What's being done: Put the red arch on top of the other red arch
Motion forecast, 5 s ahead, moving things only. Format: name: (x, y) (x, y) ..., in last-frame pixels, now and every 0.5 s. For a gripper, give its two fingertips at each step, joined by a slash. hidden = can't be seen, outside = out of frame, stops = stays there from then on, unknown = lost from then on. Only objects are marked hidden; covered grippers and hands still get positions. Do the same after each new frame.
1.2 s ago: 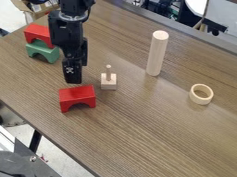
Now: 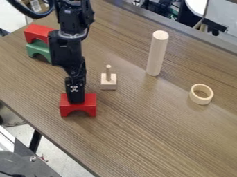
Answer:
red arch block: (78, 105) (78, 107) (78, 107) (78, 107) (71, 75) (60, 33) (44, 8) (37, 1) (38, 2) (41, 9) (42, 19)
black robot gripper: (76, 102)/(80, 84) (76, 103)/(80, 84) (71, 112)/(78, 92) (69, 120)/(76, 100) (61, 87)/(67, 72) (48, 44)/(55, 31) (31, 18)/(39, 7) (25, 9)/(34, 0) (28, 10)/(36, 1) (31, 18)/(39, 6) (30, 26)/(41, 15)

